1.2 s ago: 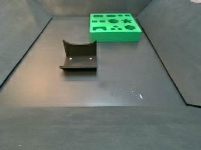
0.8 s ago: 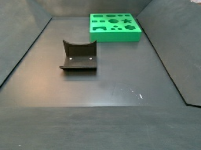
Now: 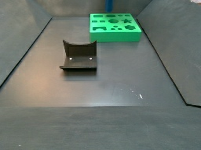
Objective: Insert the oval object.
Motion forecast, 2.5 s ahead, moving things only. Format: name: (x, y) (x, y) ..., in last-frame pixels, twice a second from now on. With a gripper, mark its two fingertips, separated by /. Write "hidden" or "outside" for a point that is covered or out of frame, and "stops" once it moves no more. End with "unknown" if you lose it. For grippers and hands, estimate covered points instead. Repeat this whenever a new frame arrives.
blue oval peg: (109, 1) (110, 1) (110, 2) (111, 5) (111, 11) (111, 14)
robot gripper: outside outside outside (112, 4)/(111, 2) (111, 9)/(111, 7) (111, 13)/(111, 10)

